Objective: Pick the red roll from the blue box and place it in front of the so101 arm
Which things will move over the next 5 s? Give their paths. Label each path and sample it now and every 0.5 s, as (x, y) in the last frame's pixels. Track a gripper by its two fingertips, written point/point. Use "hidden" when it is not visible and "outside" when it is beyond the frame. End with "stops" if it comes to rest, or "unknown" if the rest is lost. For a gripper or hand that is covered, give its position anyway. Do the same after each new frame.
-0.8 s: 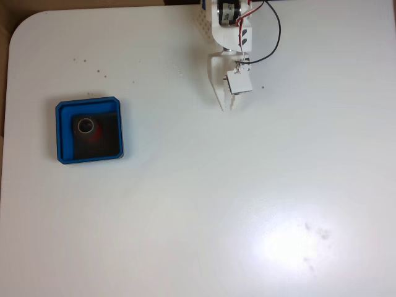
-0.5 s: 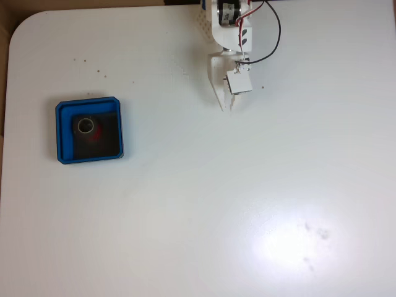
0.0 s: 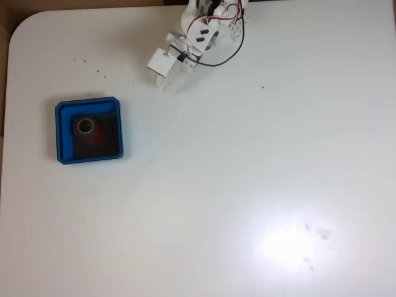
red tape roll: (88, 128) (88, 128) (88, 128) (88, 128) (87, 128) (85, 129) (83, 129) (79, 127) (98, 123) (160, 118) (201, 108)
gripper: (157, 89)/(157, 89) (139, 73)/(139, 73) (103, 88)/(103, 88) (81, 120)/(81, 121) (88, 125)/(89, 137) (83, 133)/(85, 146) (86, 134)/(88, 146) (86, 133)/(86, 134) (53, 122)/(53, 122) (158, 133)/(159, 133) (209, 116)/(210, 116)

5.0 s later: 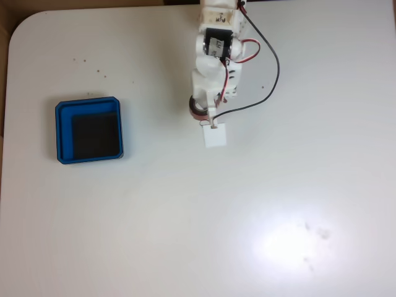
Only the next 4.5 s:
red tape roll: (201, 108) (219, 111) stops
gripper: (209, 116)/(210, 116) (228, 120)/(229, 120) (228, 119)/(228, 119) (227, 115)/(228, 115) (228, 118)/(234, 120) (229, 109)/(235, 109) (228, 110)/(235, 111) (232, 110)/(238, 110) (232, 110)/(238, 111) (232, 110)/(233, 110)

